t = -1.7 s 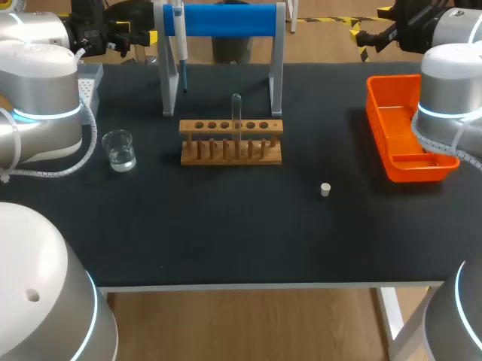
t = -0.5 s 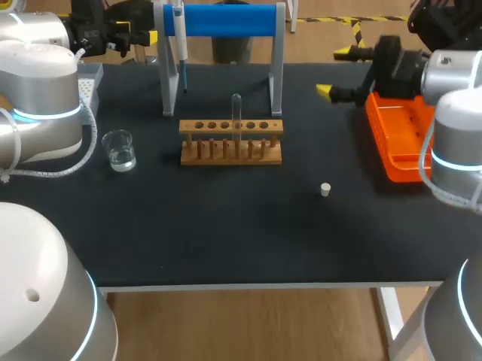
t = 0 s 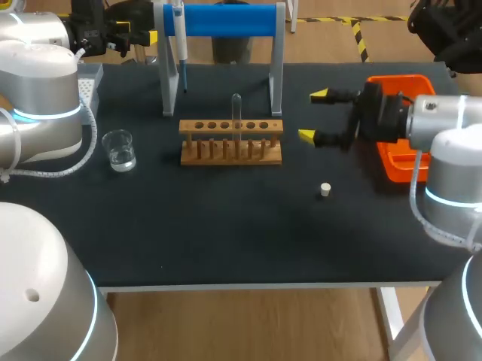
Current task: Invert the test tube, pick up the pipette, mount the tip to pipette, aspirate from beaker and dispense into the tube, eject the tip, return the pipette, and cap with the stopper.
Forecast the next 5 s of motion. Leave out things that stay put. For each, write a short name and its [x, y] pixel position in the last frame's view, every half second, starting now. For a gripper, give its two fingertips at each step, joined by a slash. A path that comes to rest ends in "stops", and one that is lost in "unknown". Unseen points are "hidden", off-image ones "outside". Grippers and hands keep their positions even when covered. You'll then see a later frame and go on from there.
robot's left gripper: [131, 26]/[155, 34] [131, 26]/[155, 34] [145, 41]/[168, 54] [166, 90]/[186, 115] [169, 112]/[189, 138] stops
robot's right gripper: [297, 131]/[307, 100] [294, 136]/[305, 106] [294, 135]/[305, 105] [294, 136]/[305, 106] [294, 135]/[305, 105] [294, 135]/[305, 105] [281, 124]/[285, 94] [265, 114]/[263, 87] [251, 117]/[246, 92] [239, 116]/[236, 95] [232, 115]/[230, 100]

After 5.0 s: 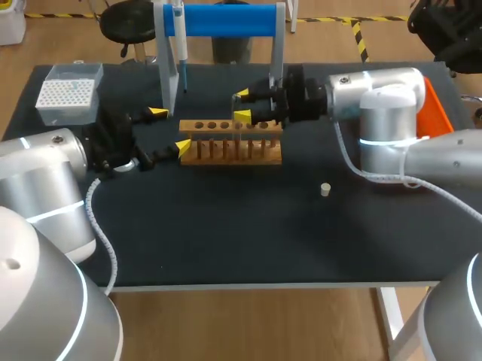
clear glass test tube: [236, 123] [236, 123] [237, 122] [237, 120] [238, 116] [238, 112] [239, 107] [240, 103] [247, 104] [257, 110] [266, 115]
robot's right gripper: [232, 115]/[230, 100] [227, 115]/[227, 104] [227, 112]/[227, 107] [227, 109]/[226, 103] [229, 105]/[228, 99] [229, 99]/[228, 94] [228, 91]/[227, 86] [229, 85]/[228, 79] [236, 84]/[236, 78] [252, 95]/[251, 89] [257, 99]/[256, 93]

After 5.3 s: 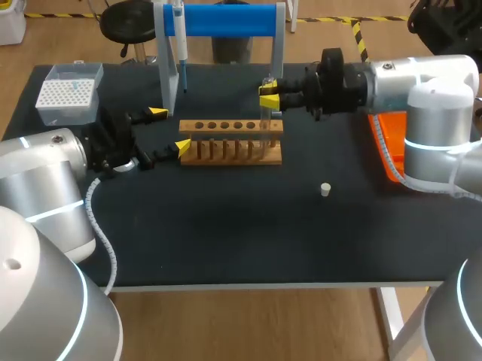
clear glass test tube: [266, 116] [270, 121] [271, 123] [276, 129] stops
robot's left gripper: [169, 114]/[188, 140] [169, 114]/[188, 140] [169, 114]/[188, 140] [169, 114]/[188, 140] [169, 114]/[188, 140] [169, 114]/[188, 140] [169, 114]/[188, 140] [169, 114]/[188, 140] [177, 105]/[195, 138] [179, 101]/[191, 143] [188, 107]/[195, 146]
robot's right gripper: [257, 99]/[256, 93] [259, 96]/[258, 93] [261, 90]/[261, 92] [263, 98]/[263, 103] stops

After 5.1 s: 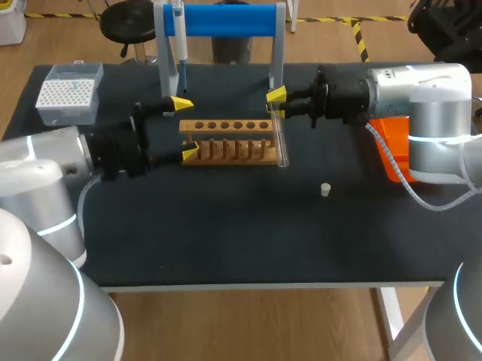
robot's left gripper: [193, 107]/[198, 145] [220, 117]/[218, 144] [245, 118]/[243, 146] [272, 122]/[268, 153] [287, 128]/[283, 159] [292, 135]/[288, 155] [294, 138]/[291, 152] [293, 140]/[291, 150] stops
robot's right gripper: [264, 99]/[264, 106] [264, 99]/[264, 106] [264, 99]/[264, 106] [264, 99]/[264, 106] [264, 99]/[264, 106] [264, 99]/[264, 106] [264, 99]/[264, 106] [264, 99]/[264, 106] [264, 99]/[264, 106] [265, 88]/[264, 116] [281, 90]/[281, 111]

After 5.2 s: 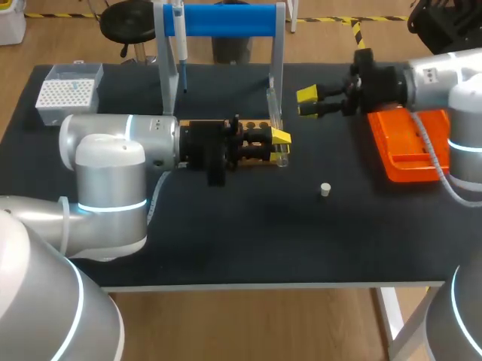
clear glass test tube: [276, 128] [276, 128] [276, 128] [276, 128] [276, 127] [262, 117] [247, 106] [236, 95] [240, 83] stops
robot's left gripper: [291, 143]/[290, 150] [291, 143]/[290, 150] [291, 143]/[290, 150] [291, 143]/[290, 150] [291, 140]/[290, 148] [265, 105]/[265, 115] [264, 101]/[264, 111] [248, 73]/[248, 79] [250, 61]/[251, 68] stops
robot's right gripper: [294, 97]/[295, 110] [302, 113]/[307, 107] [304, 128]/[311, 110] [297, 138]/[305, 115] stops

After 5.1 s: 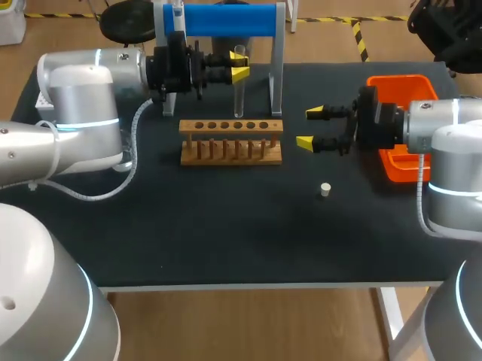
robot's right gripper: [295, 139]/[303, 116] [283, 140]/[292, 114] [267, 142]/[278, 116] [263, 146]/[274, 121] [263, 148]/[275, 124] stops

